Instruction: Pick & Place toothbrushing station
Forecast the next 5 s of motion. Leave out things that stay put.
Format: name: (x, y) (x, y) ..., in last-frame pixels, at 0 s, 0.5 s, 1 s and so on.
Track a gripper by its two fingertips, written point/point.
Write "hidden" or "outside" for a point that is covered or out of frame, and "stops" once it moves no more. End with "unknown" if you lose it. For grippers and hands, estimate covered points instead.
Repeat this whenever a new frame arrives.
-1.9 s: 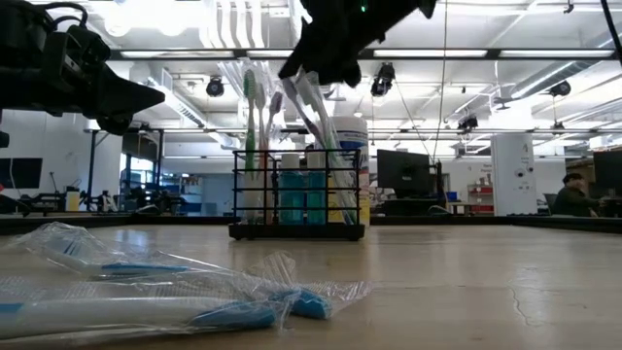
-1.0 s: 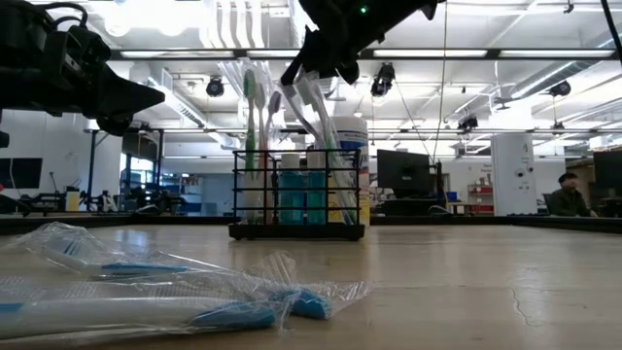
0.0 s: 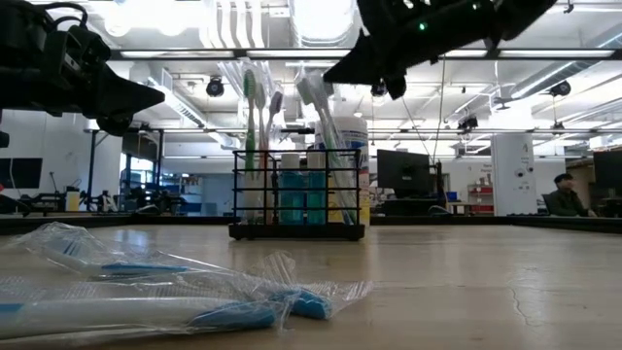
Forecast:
robot's right gripper: (325, 77)/(325, 77) (325, 95)/(325, 96) (323, 86)/(329, 95) (343, 12)/(348, 28) outside (477, 2)/(477, 2) (488, 29)/(488, 30) (485, 39)/(485, 40) (484, 46)/(484, 46) (479, 60)/(479, 61) (479, 66)/(479, 66)

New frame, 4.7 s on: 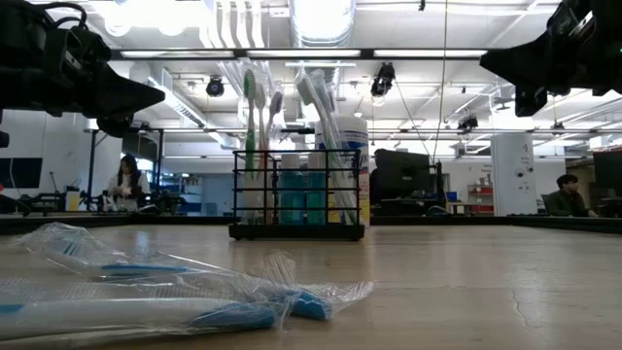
wrapped blue and white toothbrush: (185, 274) (185, 274) (185, 274) (185, 274) (185, 274) (185, 274) (185, 274) (185, 274) (189, 270) (241, 240) hidden
robot's right gripper: (479, 62)/(479, 62) (479, 66)/(479, 66) (475, 72)/(475, 72) (445, 58)/(445, 58) (361, 32)/(361, 32) (223, 67)/(225, 71) (107, 177)/(151, 197) (68, 234)/(123, 238) (109, 280)/(142, 277) (178, 222)/(178, 222) outside

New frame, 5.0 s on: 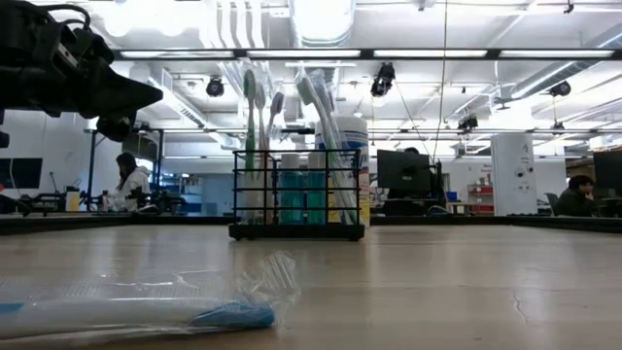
wrapped blue and white toothbrush: hidden hidden (510, 5) (511, 8) (513, 12) (514, 15) hidden hidden (337, 18) (337, 71) (336, 115)
robot's right gripper: outside outside outside outside (510, 0)/(510, 0) outside outside outside outside (333, 39)/(333, 39) (329, 74)/(329, 74)

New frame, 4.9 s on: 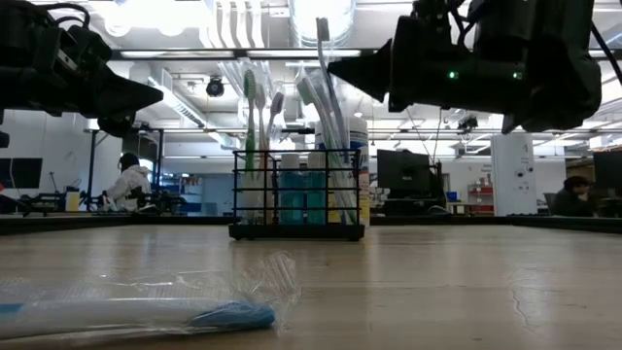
wrapped blue and white toothbrush: (336, 113) (337, 125) (338, 138) (339, 148) stops
robot's left gripper: (158, 102)/(157, 101) (158, 102)/(157, 101) (158, 102)/(157, 101) (158, 102)/(157, 101) (158, 102)/(157, 101) (158, 101)/(157, 100) (158, 101)/(158, 101) (147, 79)/(147, 79) (136, 22)/(136, 22) (155, 39)/(155, 38) (156, 43)/(155, 42)
robot's right gripper: (330, 67)/(330, 67) (326, 106)/(326, 106) (328, 123)/(328, 123) (334, 129)/(334, 129) (333, 118)/(337, 120) (396, 24)/(394, 32) (479, 31)/(479, 31) (488, 41)/(488, 41) (483, 62)/(483, 62) outside outside

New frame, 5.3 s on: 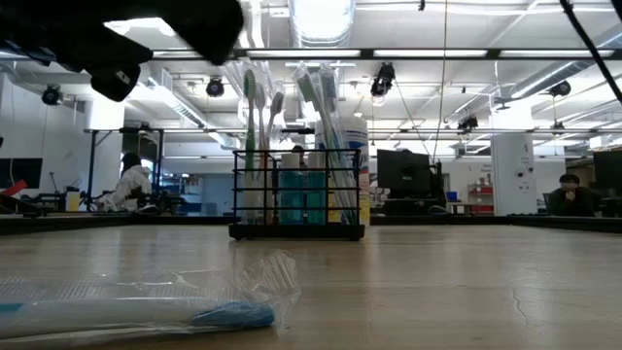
wrapped blue and white toothbrush: (112, 313) (112, 313) (112, 313) (102, 300) hidden hidden (281, 3) (274, 3) (274, 3) (274, 3) (252, 2)
robot's left gripper: (151, 62)/(150, 61) (150, 63)/(149, 62) (149, 79)/(148, 78) (149, 79)/(149, 78) (143, 28)/(142, 27) outside outside outside outside outside outside
robot's right gripper: outside outside outside/(57, 292) (59, 314)/(64, 311) outside outside outside outside outside outside outside

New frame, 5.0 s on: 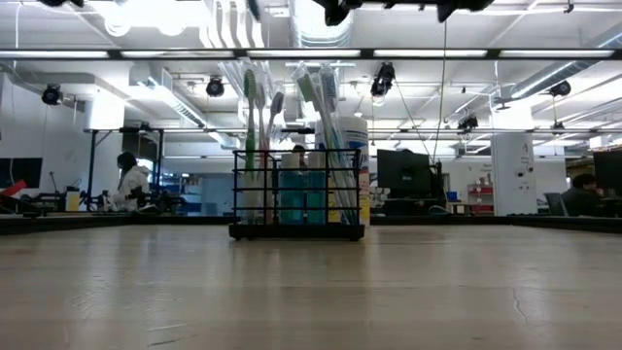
wrapped blue and white toothbrush: (252, 2) (176, 5) (136, 10) (135, 36) (137, 55) (145, 38) (174, 17) (216, 41) (242, 79) (254, 117) (259, 136)
robot's left gripper: outside outside outside (140, 25)/(138, 23) (139, 43)/(137, 41) (143, 31)/(141, 29) outside (230, 19)/(229, 17) (249, 61)/(248, 60) (265, 93)/(264, 93) (268, 125)/(268, 125)
robot's right gripper: outside outside outside (493, 10)/(493, 10) (497, 27)/(496, 27) (494, 32)/(494, 33) (492, 35)/(492, 35) (488, 43)/(488, 44) stops

